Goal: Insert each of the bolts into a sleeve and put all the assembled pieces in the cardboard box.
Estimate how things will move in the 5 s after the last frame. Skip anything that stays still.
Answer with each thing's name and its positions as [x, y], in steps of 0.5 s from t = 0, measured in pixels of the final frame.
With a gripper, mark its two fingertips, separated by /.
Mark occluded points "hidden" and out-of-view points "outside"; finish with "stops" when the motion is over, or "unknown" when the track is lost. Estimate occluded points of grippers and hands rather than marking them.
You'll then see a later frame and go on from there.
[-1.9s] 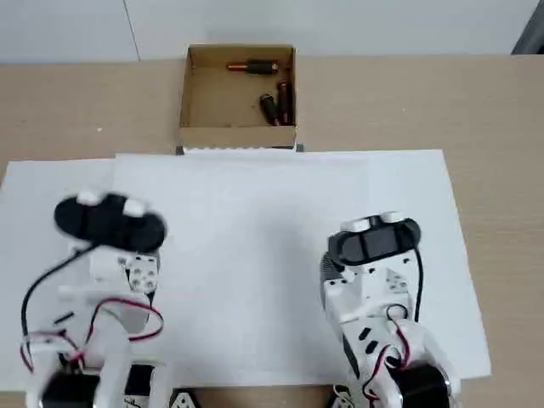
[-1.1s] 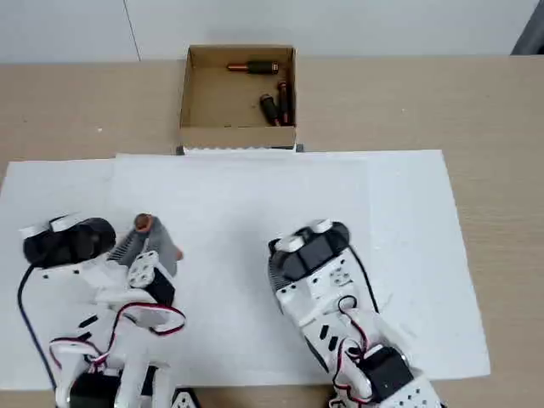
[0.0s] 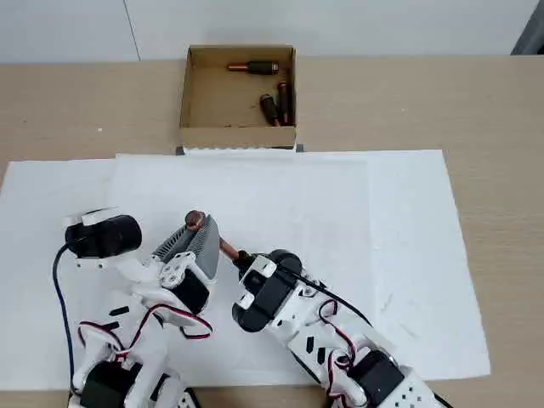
copper bolt: [214, 237] [217, 239] [232, 250] [235, 256] [244, 262] [244, 266] [268, 250] [296, 241] [310, 224] hidden hidden
black sleeve: [247, 263] [244, 262] [243, 262] [243, 262] [244, 261] [242, 262] [267, 247] [295, 237] [309, 221] [306, 190] [290, 128]
left gripper: [193, 223]/[210, 216] [196, 225]/[213, 218] [215, 237]/[233, 231] [219, 243]/[239, 239] [211, 241]/[254, 247] [205, 233]/[258, 242] [164, 230]/[192, 232] [152, 236]/[164, 235] [157, 241]/[168, 241] stops
right gripper: [241, 269]/[256, 254] [236, 267]/[252, 252] [236, 267]/[252, 251] [236, 266]/[250, 250] [237, 267]/[253, 249] [236, 268]/[253, 251] [259, 253]/[276, 237] [286, 242]/[304, 231] [298, 224]/[319, 217] [292, 190]/[315, 183] [277, 130]/[299, 123]

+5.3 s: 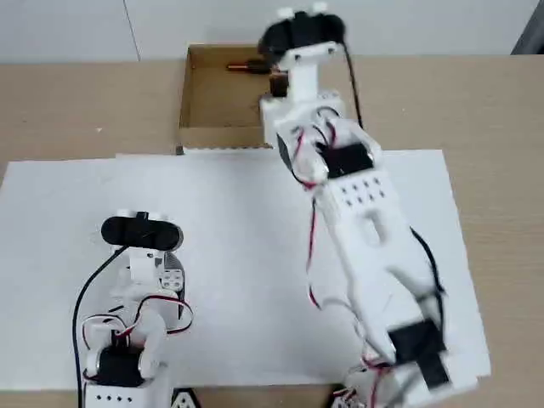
copper bolt: [280, 92] hidden hidden hidden hidden [254, 108] stops
black sleeve: [280, 88] hidden hidden hidden hidden [252, 106] stops
right gripper: [269, 92]/[290, 86] [260, 96]/[280, 89] [251, 101]/[269, 93] [242, 105]/[259, 96] [256, 93]/[279, 83] [284, 78]/[306, 69] [347, 31]/[366, 25] [416, 21]/[436, 18] [419, 90]/[437, 87] [405, 181]/[421, 179] [379, 237]/[392, 235]

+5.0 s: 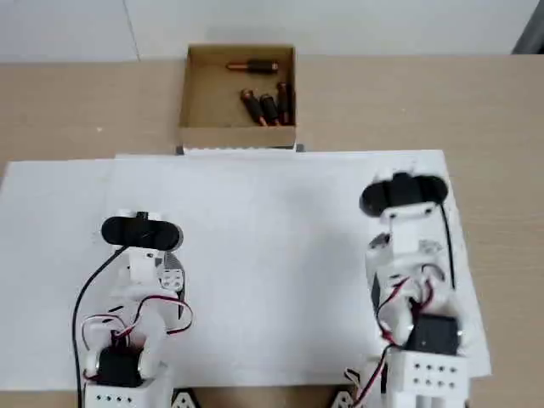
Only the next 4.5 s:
right gripper: [379, 237]/[392, 235] [371, 240]/[383, 237] [363, 242]/[374, 240] [354, 245]/[366, 243] stops

